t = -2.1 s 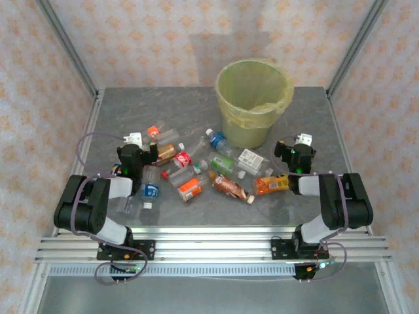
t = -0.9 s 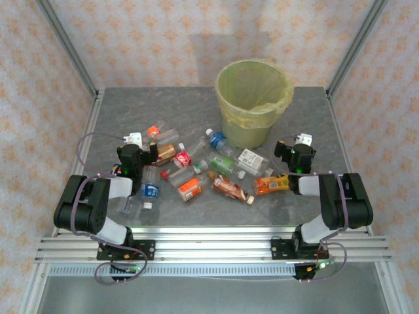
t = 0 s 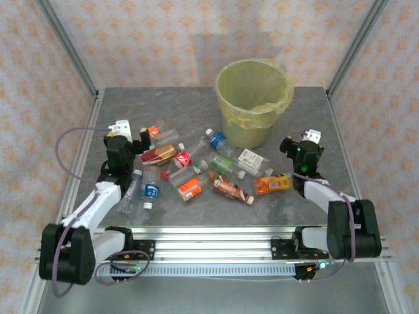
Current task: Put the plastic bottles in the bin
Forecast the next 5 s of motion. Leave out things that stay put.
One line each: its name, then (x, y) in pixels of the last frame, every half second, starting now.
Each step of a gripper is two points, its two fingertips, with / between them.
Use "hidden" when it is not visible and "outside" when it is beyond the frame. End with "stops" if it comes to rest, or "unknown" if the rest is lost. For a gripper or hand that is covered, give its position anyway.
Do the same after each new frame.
Pepsi bottle with blue cap: hidden (118, 173) (118, 173) (118, 173) (116, 172) (111, 167) (113, 149) (150, 121) (190, 119) (216, 118) (219, 117)
left gripper: (109, 135)/(143, 130) (100, 133)/(133, 128) (106, 144)/(133, 143) (107, 160)/(133, 160) (107, 163)/(130, 163) (103, 160)/(121, 159) (105, 139)/(123, 138) (140, 109)/(161, 110) (184, 104)/(201, 111) (211, 101)/(226, 112) (213, 102)/(231, 114)
right gripper: (287, 138)/(322, 148) (296, 132)/(333, 149) (299, 134)/(338, 155) (300, 136)/(340, 157) (302, 136)/(342, 157) (302, 135)/(342, 156) (299, 129)/(338, 149) (284, 111)/(315, 128) (249, 94)/(268, 110) (227, 83)/(237, 99) (227, 84)/(233, 98)

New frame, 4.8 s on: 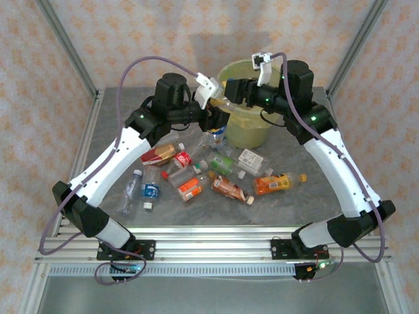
Pepsi bottle with blue cap: (218, 118) (221, 115) (234, 96) (240, 84) (241, 90) (239, 98) (239, 104) (242, 109) (245, 111) stops
left gripper: (213, 101)/(228, 111) (212, 102)/(234, 119) (184, 106)/(213, 117) (142, 113)/(179, 115) (120, 125)/(160, 120) (117, 134)/(159, 127) (117, 136)/(158, 131) (119, 147)/(156, 145) (125, 162)/(156, 166) (131, 172)/(158, 176) (134, 173)/(160, 175)
right gripper: (226, 83)/(232, 98) (228, 85)/(234, 97) (237, 67)/(248, 77) (235, 59)/(250, 63) (232, 69)/(249, 71) (235, 78)/(251, 82) (235, 79)/(257, 86) (238, 67)/(265, 75) (246, 68)/(273, 76) (254, 92)/(277, 102) (256, 101)/(279, 113)

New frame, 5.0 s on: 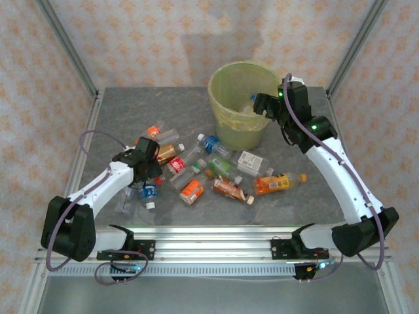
blue-label water bottle with white cap: (147, 186) (150, 186) (151, 188) (151, 188) (151, 187) (151, 179) (159, 144) (205, 90) (237, 61) (234, 72) (234, 86)
left gripper: (134, 173)/(160, 175) (137, 173)/(162, 173) (139, 175)/(164, 174) (140, 176)/(163, 174) (140, 178)/(161, 175) (140, 170)/(159, 167) (147, 132)/(167, 129) (192, 74)/(210, 70) (226, 46)/(245, 44) (228, 58)/(246, 59) (232, 72)/(251, 73)
right gripper: (256, 101)/(279, 113) (255, 101)/(279, 113) (255, 102)/(278, 114) (255, 103)/(278, 115) (255, 104)/(278, 116) (254, 104)/(277, 116) (252, 107)/(275, 120) (252, 112)/(274, 129) (266, 114)/(289, 133) (285, 142)/(310, 158) (292, 165)/(310, 183)

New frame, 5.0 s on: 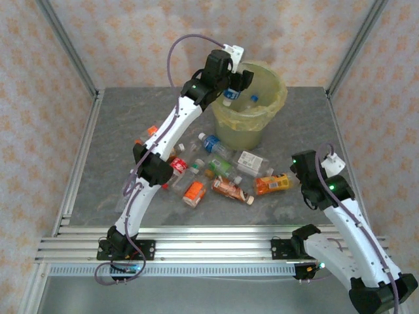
blue-label water bottle with white cap: (234, 86) (230, 109) hidden hidden hidden hidden hidden hidden hidden hidden hidden
slim clear bottle with white cap: (127, 192) (127, 192) hidden hidden hidden (127, 192) (127, 192) (127, 192) (127, 192) (127, 193) (125, 181)
left gripper: (232, 72)/(251, 73) (230, 71)/(255, 75) (211, 43)/(241, 48) (180, 82)/(209, 87) (149, 122)/(176, 126) (124, 156)/(150, 160) (120, 163)/(147, 166) (113, 175)/(145, 173) (111, 183)/(142, 176) (116, 187)/(139, 179) (117, 175)/(134, 168)
right gripper: (292, 165)/(310, 183) (295, 173)/(312, 190) (288, 173)/(302, 191) (286, 174)/(300, 191) (284, 174)/(297, 191) (282, 174)/(296, 190) (285, 173)/(300, 190) (289, 173)/(304, 191) (294, 173)/(311, 191) (297, 173)/(316, 191) (299, 173)/(318, 191)

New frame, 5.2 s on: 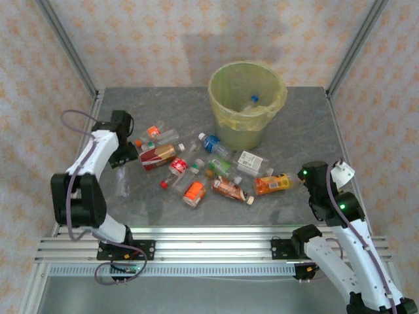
slim clear bottle with white cap: (122, 173) (135, 120) (201, 69) (230, 67) (239, 74) (239, 84) (237, 93) (234, 114) stops
left gripper: (115, 166)/(131, 160) (127, 105)/(146, 101) (194, 55)/(213, 53) (224, 54)/(243, 54) (235, 62)/(252, 65) (237, 73)/(254, 77) (236, 76)/(254, 81) (231, 72)/(258, 80) (218, 60)/(248, 67) (185, 69)/(218, 72) (176, 97)/(208, 100)
right gripper: (299, 173)/(319, 191) (295, 170)/(316, 188) (292, 168)/(313, 186) (291, 168)/(311, 185) (291, 169)/(311, 186) (290, 170)/(309, 188) (286, 175)/(301, 192) (283, 175)/(297, 192) (283, 175)/(296, 192) (280, 175)/(293, 192) (276, 175)/(289, 192)

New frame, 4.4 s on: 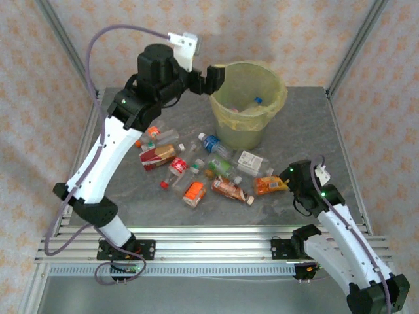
orange juice bottle: (278, 183) (278, 184) (278, 184) (279, 184) (282, 186) (283, 184) (297, 155) (301, 117) (272, 76) (245, 67) (240, 89)
left gripper: (187, 63)/(220, 67) (178, 92)/(210, 95) (169, 120)/(200, 123) (162, 143)/(192, 145) (160, 142)/(191, 144) (158, 141)/(189, 143) (156, 141)/(187, 142) (154, 140)/(185, 141) (154, 140)/(185, 141) (151, 139)/(183, 140) (146, 140)/(180, 141)
right gripper: (281, 175)/(293, 192) (277, 175)/(289, 192) (273, 175)/(285, 193) (270, 175)/(283, 194) (274, 179)/(287, 196) (275, 177)/(288, 194) (288, 149)/(302, 164) (290, 113)/(307, 126) (261, 70)/(280, 79) (236, 62)/(253, 69) (229, 81)/(250, 89)

